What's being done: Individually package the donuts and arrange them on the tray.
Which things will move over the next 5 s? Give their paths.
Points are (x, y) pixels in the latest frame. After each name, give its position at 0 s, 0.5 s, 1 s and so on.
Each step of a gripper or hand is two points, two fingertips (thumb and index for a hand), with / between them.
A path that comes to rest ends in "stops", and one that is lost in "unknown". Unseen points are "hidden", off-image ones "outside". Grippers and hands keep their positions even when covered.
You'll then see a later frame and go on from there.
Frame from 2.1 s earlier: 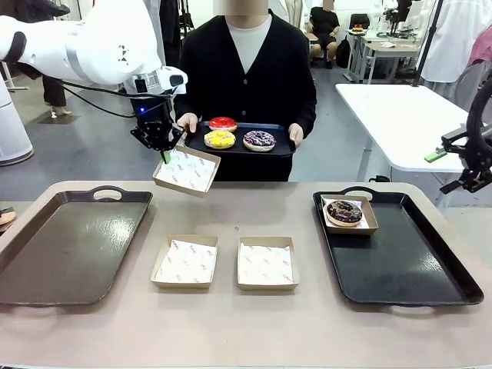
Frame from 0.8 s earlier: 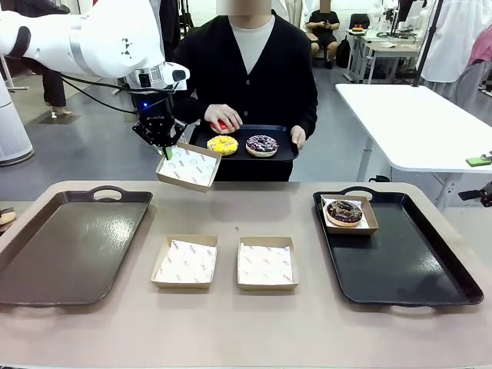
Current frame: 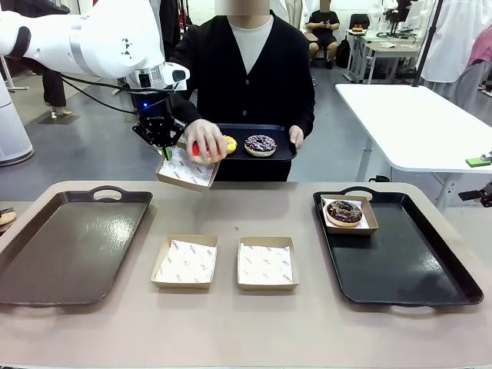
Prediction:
paper-lined cardboard box: (189, 167) (189, 168) (189, 168) (189, 168) (189, 169) (189, 169) (188, 169) (165, 163) (134, 175) (115, 190) (111, 195)
red glazed donut: (205, 153) (193, 169) (195, 171) (195, 171) (195, 171) (195, 171) (194, 170) (172, 164) (141, 178) (123, 192) (119, 196)
yellow sprinkled donut: (221, 145) (222, 146) (221, 146) (212, 145) (211, 147) (218, 146) (224, 145) stops
hand on the left: (190, 157)/(204, 159) (175, 170)/(185, 181) (192, 129)/(186, 128) (182, 132)/(175, 137) (178, 135)/(172, 141) (186, 137)/(180, 142) (192, 138)/(186, 143) stops
robot's left gripper: (169, 158)/(168, 158) (169, 158)/(168, 158) (169, 158)/(168, 158) (169, 158)/(168, 158) (169, 158)/(168, 158) (169, 158)/(168, 158) (169, 158)/(168, 158) (144, 151)/(143, 151) (106, 166)/(105, 166) (90, 184)/(90, 184) (90, 186)/(89, 186)
robot's right gripper: (461, 197)/(467, 165) (461, 197)/(467, 165) (461, 197)/(467, 165) (461, 197)/(467, 165) (461, 197)/(467, 165) (461, 197)/(467, 165) (461, 197)/(467, 165) (460, 184)/(458, 154) (422, 197)/(400, 177) (369, 215)/(339, 202) (363, 217)/(333, 204)

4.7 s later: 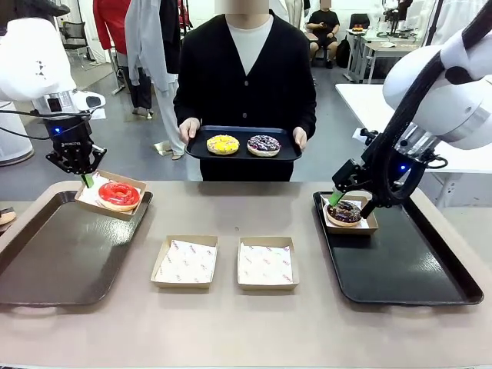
paper-lined cardboard box: (111, 195) (111, 195) (111, 195) (107, 198) (103, 199) (102, 200) (104, 199) (108, 200) (115, 204) stops
red glazed donut: (118, 196) (119, 196) (119, 196) (115, 199) (111, 200) (109, 200) (112, 200) (115, 201) (122, 205) stops
robot's left gripper: (89, 186)/(89, 186) (90, 186)/(89, 186) (89, 187)/(89, 187) (76, 191)/(76, 191) (76, 194)/(76, 194) (82, 190)/(81, 190) (81, 191)/(81, 191) (87, 189)/(87, 189) (95, 194)/(94, 194) stops
robot's right gripper: (362, 217)/(332, 204) (363, 217)/(333, 204) (362, 217)/(331, 206) (340, 230)/(302, 227) (324, 246)/(285, 241) (320, 251)/(281, 246) (320, 250)/(281, 245) (318, 254)/(280, 247) (315, 260)/(277, 253) (314, 262)/(277, 257) (315, 258)/(278, 256)

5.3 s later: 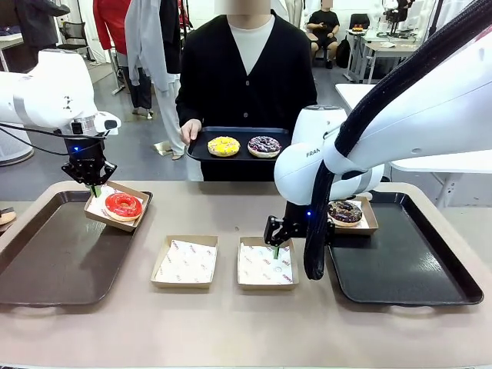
paper-lined cardboard box: (268, 263) (268, 263) (269, 264) (269, 263) (269, 238) (277, 201) (278, 183) (274, 176) stops
chocolate donut with white drizzle: (264, 147) (264, 146) (264, 146) (264, 145) (263, 145) (263, 143) (262, 142) (260, 142) (258, 144) (253, 128) (264, 158)
hand on the left: (193, 139)/(188, 144) (193, 139)/(188, 143) (193, 138)/(188, 143) (192, 137)/(187, 143) (192, 136)/(187, 141) (192, 132)/(186, 139) (210, 133)/(211, 138) (242, 138)/(253, 138) (247, 147)/(261, 148) (240, 131)/(256, 131) (246, 166)/(262, 167)
robot's left gripper: (97, 195)/(96, 195) (110, 193)/(82, 192) (107, 195)/(85, 194) (112, 193)/(79, 191) (110, 180)/(79, 188) (52, 160)/(36, 187) (34, 148)/(32, 184) (39, 140)/(36, 176) stops
robot's right gripper: (313, 258)/(277, 257) (298, 261)/(288, 261) (297, 262)/(290, 262) (294, 262)/(293, 262) (296, 235)/(296, 235) (311, 189)/(311, 189) (303, 178)/(303, 178) (300, 168)/(300, 168) stops

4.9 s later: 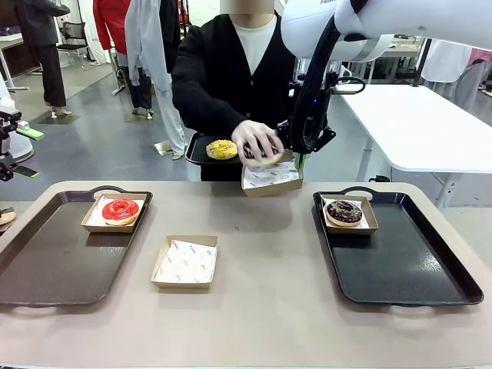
paper-lined cardboard box: (272, 173) (272, 175) (272, 175) (272, 175) (272, 175) (278, 178) (323, 188) (377, 213) (391, 232) stops
chocolate donut with white drizzle: (261, 154) (274, 172) (274, 172) (274, 172) (274, 171) (276, 176) (315, 186) (366, 212) (381, 231) stops
yellow sprinkled donut: (222, 150) (220, 152) (216, 153) (211, 153) (208, 154) (210, 152) (214, 150) (219, 149) stops
small dark serving tray: (241, 148) (240, 150) (236, 150) (232, 150) (229, 151) (231, 149) (236, 148) (240, 148) stops
hand on the left: (243, 160)/(258, 161) (250, 181)/(264, 182) (220, 168)/(226, 171) (190, 154)/(189, 160) (171, 147)/(166, 153) (174, 145)/(169, 150) (180, 143)/(174, 148) (184, 141)/(179, 147) (187, 140)/(181, 146) stops
hand on the right: outside outside outside outside (281, 148)/(285, 155) (284, 147)/(289, 153) (289, 147)/(295, 153) (294, 148)/(299, 155) stops
robot's left gripper: (41, 141)/(37, 176) (41, 141)/(37, 176) (41, 141)/(37, 176) (41, 141)/(37, 176) (41, 141)/(37, 176) (43, 142)/(38, 177) (70, 135)/(53, 164) (115, 155)/(87, 171) (158, 196)/(125, 197) (174, 233)/(142, 228) (182, 225)/(151, 219)
robot's right gripper: (299, 167)/(299, 167) (299, 167)/(299, 167) (299, 167)/(299, 167) (299, 167)/(299, 167) (299, 167)/(299, 167) (300, 167)/(299, 167) (350, 169)/(349, 169) (407, 205)/(407, 205) (423, 228)/(423, 228) (413, 226)/(413, 226) (416, 223)/(415, 223)

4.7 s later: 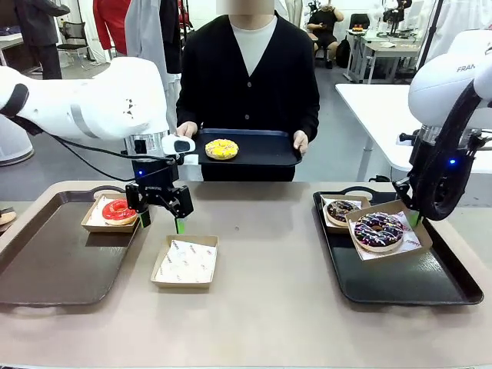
paper-lined cardboard box: (388, 231) (389, 231) (389, 231) (385, 235) (378, 241) (371, 248) (370, 249) (371, 250) (371, 251) (371, 253) (371, 256)
chocolate donut with white drizzle: (378, 232) (379, 232) (379, 231) (375, 235) (368, 241) (363, 247) (362, 249) (362, 249) (363, 250) (363, 252) (363, 255)
robot's left gripper: (181, 232)/(149, 227) (181, 224)/(149, 217) (181, 227)/(150, 220) (180, 228)/(148, 221) (173, 236)/(136, 230) (180, 246)/(142, 241) (181, 249)/(144, 243) (182, 253)/(146, 248) (177, 258)/(140, 254) stops
robot's right gripper: (415, 224)/(414, 224) (416, 223)/(415, 223) (416, 223)/(415, 223) (412, 223)/(411, 223) (405, 234)/(404, 234) (396, 240)/(396, 240) (396, 240)/(395, 240) (396, 241)/(395, 241) (397, 242)/(396, 242) (397, 243)/(396, 243) (395, 246)/(395, 246)

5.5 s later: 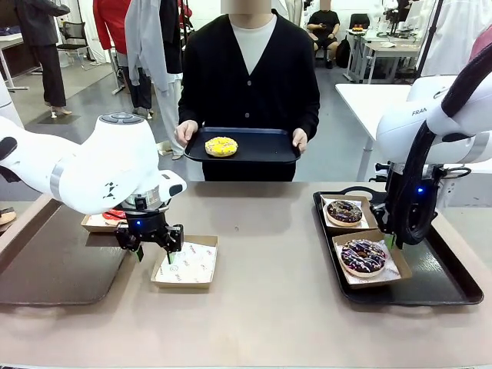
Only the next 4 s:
paper-lined cardboard box: (185, 261) (184, 261) (181, 261) (184, 256) (190, 227) (199, 195) (204, 193) stops
hand on the left: (187, 139)/(182, 145) (188, 140)/(183, 146) (188, 140)/(183, 146) (188, 139)/(183, 145) (188, 138)/(183, 144) (189, 137)/(185, 144) (191, 137)/(188, 144) (199, 143)/(202, 147) (206, 148)/(217, 150)
robot's left gripper: (163, 262)/(151, 261) (161, 264)/(157, 264) (160, 263)/(159, 263) (161, 261)/(161, 261) (166, 214)/(165, 214) (178, 187)/(177, 187) (182, 189)/(182, 189) stops
robot's right gripper: (414, 243)/(377, 242) (413, 243)/(378, 242) (415, 243)/(376, 241) (416, 236)/(378, 231) (478, 217)/(456, 193) outside outside outside outside

